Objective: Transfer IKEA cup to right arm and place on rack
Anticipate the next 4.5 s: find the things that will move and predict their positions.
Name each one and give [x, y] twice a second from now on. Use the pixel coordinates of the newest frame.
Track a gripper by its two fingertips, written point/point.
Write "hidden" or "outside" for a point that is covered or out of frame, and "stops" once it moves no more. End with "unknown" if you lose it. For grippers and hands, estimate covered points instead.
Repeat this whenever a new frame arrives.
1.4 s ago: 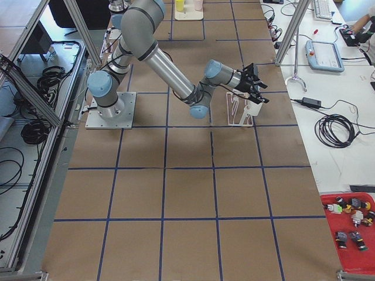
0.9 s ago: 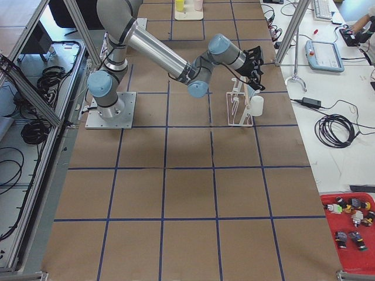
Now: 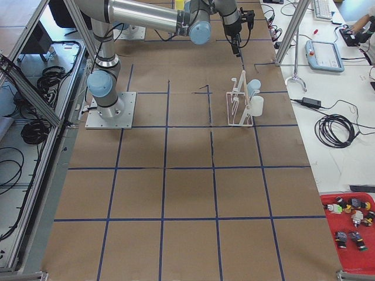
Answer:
robot's right gripper: [239, 43]/[238, 56] [224, 35]/[222, 47] [209, 29]/[205, 41] [197, 35]/[193, 46] [189, 33]/[185, 44] [191, 27]/[188, 39] [193, 28]/[190, 40] [194, 32]/[193, 44] stops

